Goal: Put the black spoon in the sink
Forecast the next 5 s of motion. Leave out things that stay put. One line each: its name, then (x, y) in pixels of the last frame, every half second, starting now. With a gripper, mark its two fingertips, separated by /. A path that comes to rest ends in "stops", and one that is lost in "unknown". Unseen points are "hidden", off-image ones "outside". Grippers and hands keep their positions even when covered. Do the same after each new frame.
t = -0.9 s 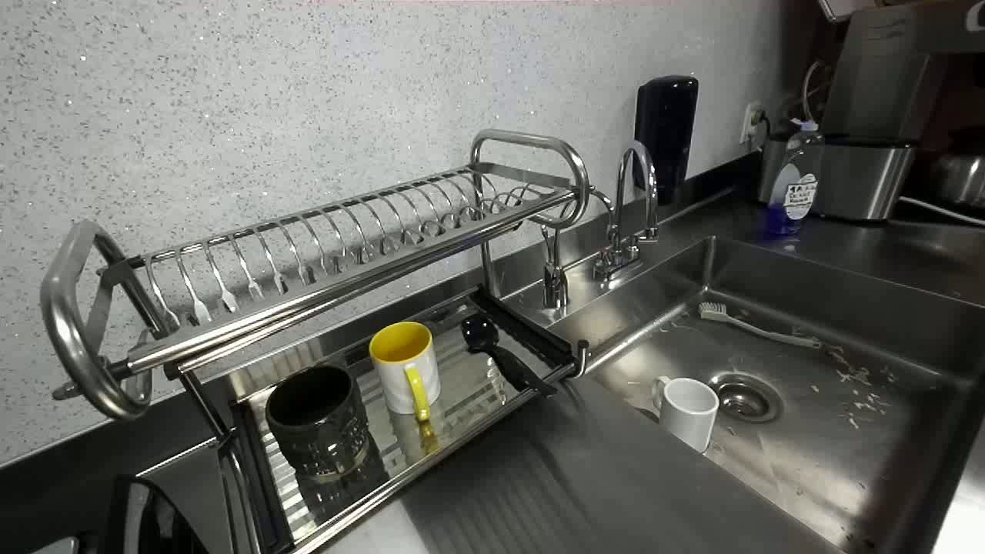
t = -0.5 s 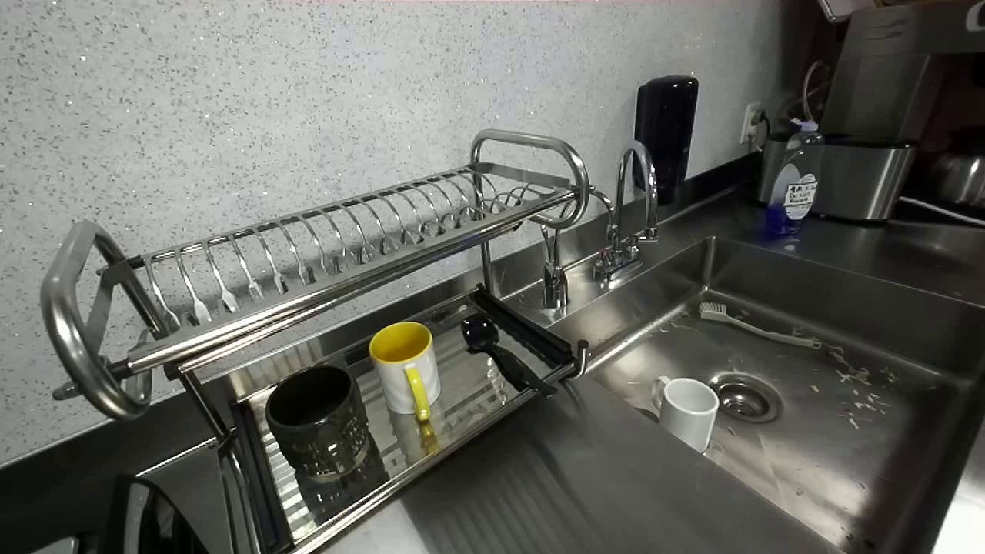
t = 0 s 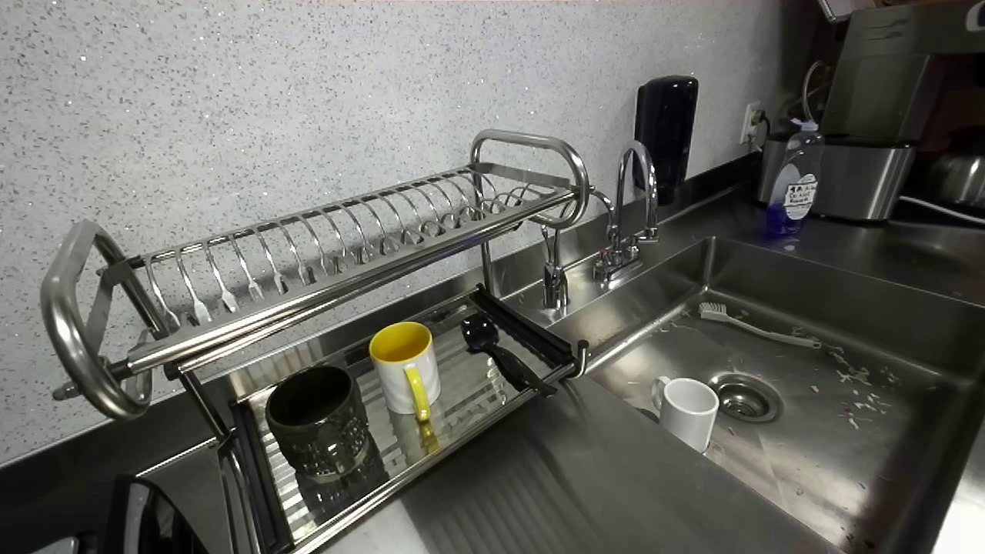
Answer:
gripper: outside outside (816, 221)/(804, 248) (734, 257)/(711, 287) (720, 263)/(694, 292) (646, 310)/(607, 338) (604, 346)/(557, 376) (601, 351)/(553, 379) (580, 372)/(530, 398) (565, 380)/(514, 403) (551, 384)/(511, 402)

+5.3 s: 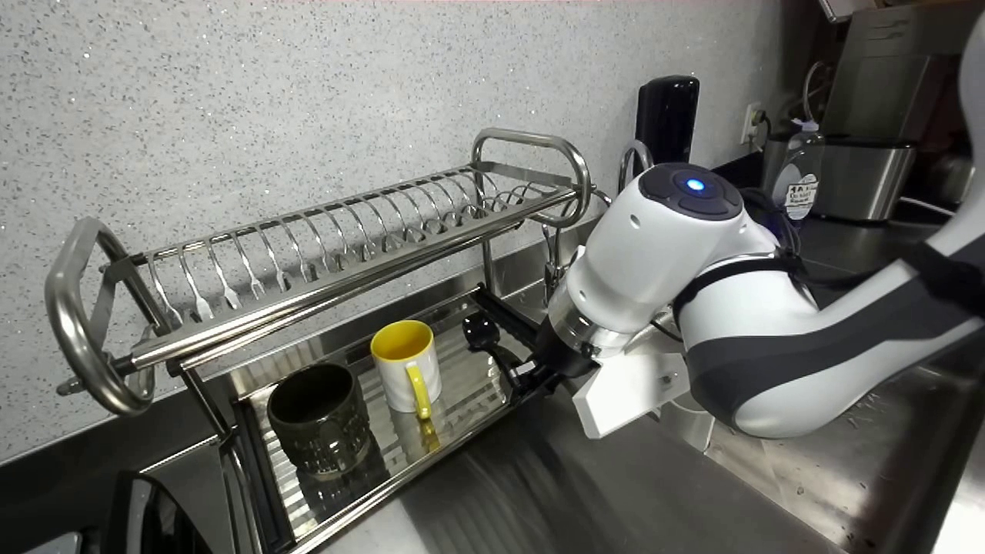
black spoon: (506, 356) (495, 357) (503, 356) (583, 324) (691, 317) hidden hidden hidden hidden hidden hidden
gripper: (544, 386)/(512, 400) (531, 387)/(520, 392) (540, 388)/(529, 393) (609, 364)/(597, 367) (714, 356)/(700, 354) (731, 360)/(717, 358) (773, 318)/(759, 315) (811, 354)/(797, 350) (809, 390)/(796, 385) (788, 397)/(776, 392) (784, 403)/(760, 394)

